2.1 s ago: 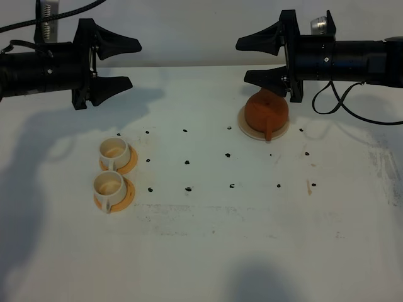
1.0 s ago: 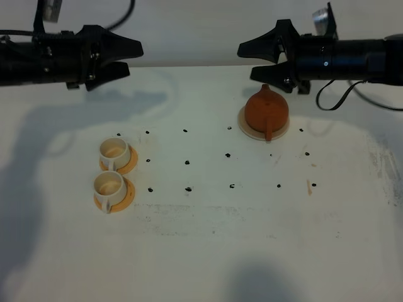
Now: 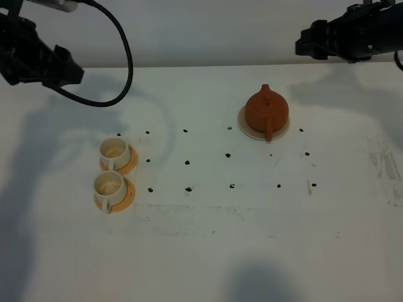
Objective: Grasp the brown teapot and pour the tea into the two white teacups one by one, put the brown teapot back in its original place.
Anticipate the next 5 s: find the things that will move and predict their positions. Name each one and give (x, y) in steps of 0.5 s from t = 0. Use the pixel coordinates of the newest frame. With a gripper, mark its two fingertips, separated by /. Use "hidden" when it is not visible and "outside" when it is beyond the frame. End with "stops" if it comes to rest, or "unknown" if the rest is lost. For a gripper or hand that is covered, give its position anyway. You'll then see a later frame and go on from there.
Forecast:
left gripper: (82, 75)/(69, 60) (61, 63)/(50, 45) (27, 59)/(12, 38) (3, 93)/(0, 72) outside outside outside outside outside outside outside
right gripper: (297, 48)/(313, 52) (317, 44)/(332, 54) (334, 24)/(351, 36) (335, 29)/(353, 40) (332, 54)/(349, 64) (328, 68)/(345, 78) (327, 73)/(345, 83) (327, 78)/(346, 88) (321, 92)/(340, 101) (317, 100)/(334, 107) (296, 106)/(317, 109)

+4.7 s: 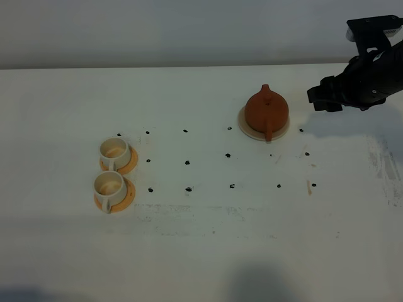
right gripper: (314, 104)/(331, 109) (286, 107)/(309, 109) (258, 110)/(287, 110) (256, 116)/(288, 116) (254, 123)/(290, 121) (253, 126)/(288, 124) (256, 126)/(288, 125) (257, 125)/(290, 124) (261, 123)/(285, 123) (264, 125)/(279, 125) (267, 127)/(274, 126)

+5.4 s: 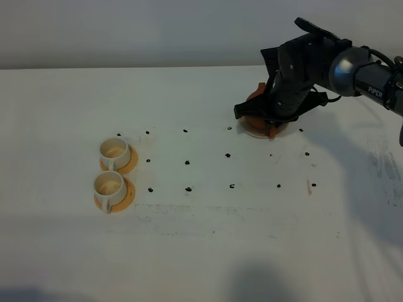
brown teapot: (266, 110) (264, 91) (224, 92) (187, 106) (164, 127) (156, 147) (164, 165) (164, 176) (156, 175) (155, 172) (153, 170)
right gripper: (268, 125)/(275, 124) (268, 107)/(275, 106) (234, 110)/(241, 108) (202, 125)/(209, 121) (183, 147)/(189, 142) (177, 166)/(183, 161) (187, 181)/(192, 175) (187, 187)/(191, 181) (179, 182)/(183, 177) (179, 177)/(182, 171) (177, 173)/(180, 167)

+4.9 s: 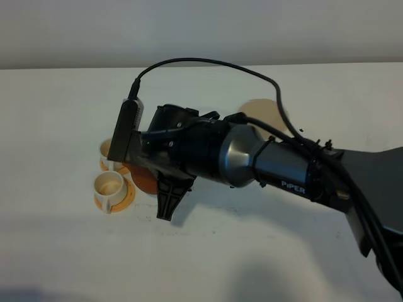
brown teapot: (154, 169) (150, 171) (149, 171) (147, 169) (147, 167) (148, 169) (143, 169) (144, 165) (144, 164) stops
right gripper: (178, 173)/(181, 167) (174, 171)/(176, 165) (173, 168)/(174, 162) (171, 166)/(171, 160) (171, 163)/(171, 157) (173, 163)/(172, 157) (169, 162)/(168, 156) (169, 158)/(168, 151) (169, 155)/(167, 150) (169, 153)/(167, 148) (169, 152)/(167, 146)

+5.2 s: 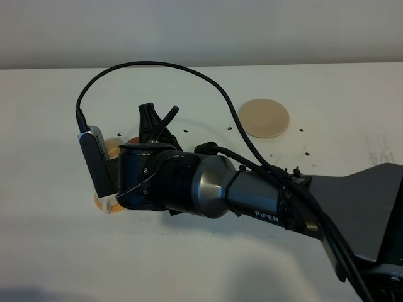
brown teapot: (144, 161) (144, 159) (144, 158) (144, 157) (144, 156) (144, 155) (141, 156) (139, 159) (137, 164) (136, 169) (145, 171)
right gripper: (169, 151)/(167, 145) (169, 148)/(167, 142) (169, 146)/(166, 141) (169, 146)/(166, 140) (169, 144)/(165, 138) (168, 143)/(164, 137) (165, 142)/(162, 137) (164, 151)/(162, 145) (163, 166)/(164, 160) (162, 180)/(167, 174) (170, 184)/(174, 179)

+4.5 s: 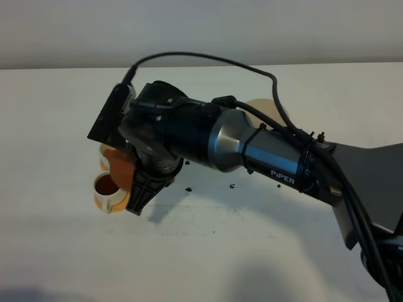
brown teapot: (135, 169) (145, 171) (154, 174) (163, 179) (162, 172) (160, 145) (156, 128) (145, 134) (141, 139) (142, 138) (144, 135)
right gripper: (162, 180)/(166, 174) (169, 184)/(174, 179) (177, 188)/(182, 183) (185, 194)/(190, 189) (183, 187)/(188, 182) (181, 158)/(186, 153) (178, 137)/(182, 132) (168, 137)/(172, 132) (165, 139)/(167, 133) (166, 136)/(167, 130) (168, 132)/(169, 125)

